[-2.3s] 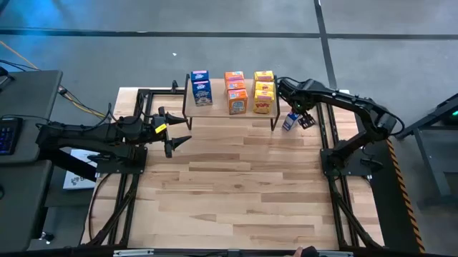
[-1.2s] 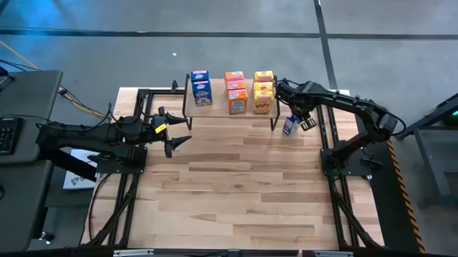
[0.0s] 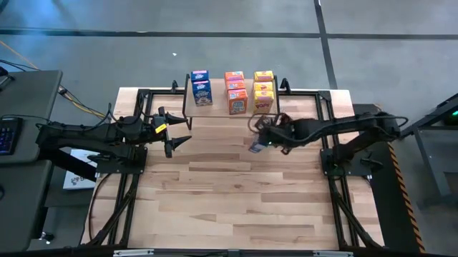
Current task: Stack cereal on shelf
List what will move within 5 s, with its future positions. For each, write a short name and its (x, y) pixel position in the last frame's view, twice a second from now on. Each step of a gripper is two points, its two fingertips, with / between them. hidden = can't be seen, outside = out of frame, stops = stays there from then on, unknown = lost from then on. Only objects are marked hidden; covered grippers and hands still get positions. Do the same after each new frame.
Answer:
blue cereal box: (258, 145) (243, 138) (234, 141) (233, 143) (233, 151) (230, 153) (226, 154) (226, 155) (227, 156) (226, 155) (223, 154)
robot's left gripper: (188, 121)/(191, 136) (188, 121)/(191, 136) (188, 121)/(191, 136) (188, 121)/(191, 136) (188, 121)/(191, 136) (188, 121)/(192, 135) (204, 133)/(205, 148) (216, 141)/(216, 155) (221, 147)/(220, 161) stops
robot's right gripper: (263, 131)/(267, 134) (243, 132)/(247, 132) (235, 137)/(239, 135) (234, 143)/(237, 139) (234, 152)/(236, 147) (232, 154)/(233, 149) (230, 155)/(230, 150) stops

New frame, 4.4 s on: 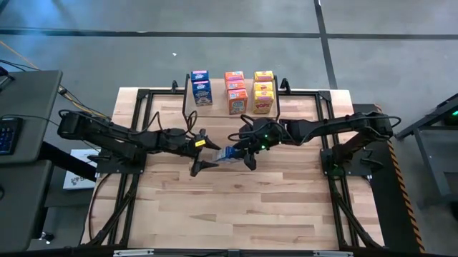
blue cereal box: (227, 155) (224, 154) (223, 154) (223, 154) (223, 154) (223, 154) (222, 151) (219, 143) (206, 125) (198, 115) (201, 113)
robot's left gripper: (221, 150)/(219, 165) (221, 148)/(220, 162) (221, 150)/(219, 163) (221, 152)/(219, 161) (221, 153)/(219, 161) (220, 152)/(219, 160) (220, 152)/(219, 160) (215, 142)/(214, 151) (202, 124)/(203, 132) (196, 113)/(198, 121) (199, 113)/(201, 120)
robot's right gripper: (230, 155)/(230, 150) (228, 155)/(228, 150) (227, 154)/(227, 149) (227, 154)/(227, 149) (227, 154)/(227, 149) (227, 154)/(228, 146) (228, 157)/(229, 147) (239, 151)/(237, 140) (248, 156)/(246, 143) (260, 144)/(259, 129) (271, 141)/(270, 126)

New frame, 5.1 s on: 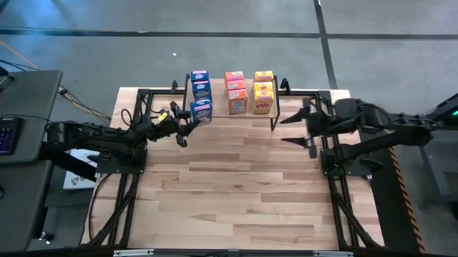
blue cereal box: (201, 113) (201, 113) (201, 113) (201, 113) (203, 113) (206, 110) (211, 107) (211, 106) (210, 104) (208, 104) (206, 104)
robot's left gripper: (199, 113)/(201, 120) (199, 113)/(201, 120) (199, 113)/(201, 120) (200, 114)/(201, 121) (200, 114)/(202, 121) (201, 112)/(204, 118) (208, 109)/(211, 116) (207, 107)/(210, 114) (206, 107)/(210, 113) stops
robot's right gripper: (279, 140)/(277, 124) (301, 143)/(300, 129) (290, 147)/(291, 135) (287, 148)/(288, 136) stops

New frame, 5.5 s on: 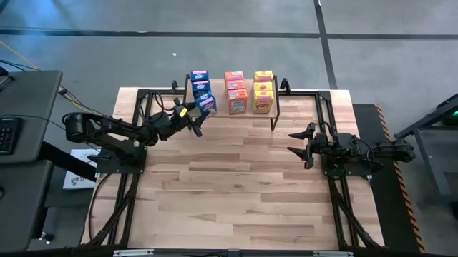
robot's left gripper: (203, 103)/(209, 112) (200, 101)/(209, 112) (200, 101)/(209, 112) (199, 99)/(208, 110) (197, 95)/(206, 107) (194, 97)/(203, 110) (201, 115)/(208, 131) (206, 121)/(213, 135) (204, 116)/(212, 128) (201, 112)/(210, 124) (208, 114)/(217, 126)

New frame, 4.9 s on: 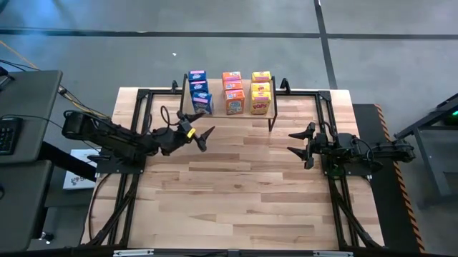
robot's left gripper: (205, 114)/(214, 126) (211, 114)/(221, 125) (216, 114)/(221, 118) (217, 109)/(219, 111) (216, 106)/(218, 107) (214, 105)/(216, 106) (216, 112)/(218, 115) (207, 138)/(208, 142) (191, 148)/(191, 151) (185, 150)/(185, 153) (185, 146)/(185, 149)

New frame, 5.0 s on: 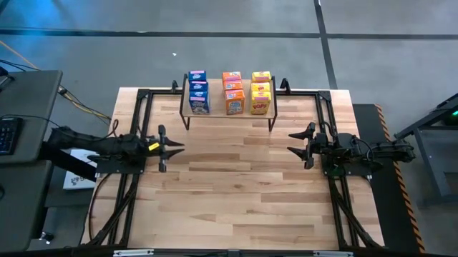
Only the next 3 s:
robot's left gripper: (185, 146)/(185, 149) (180, 148)/(179, 151) (180, 138)/(180, 141) stops

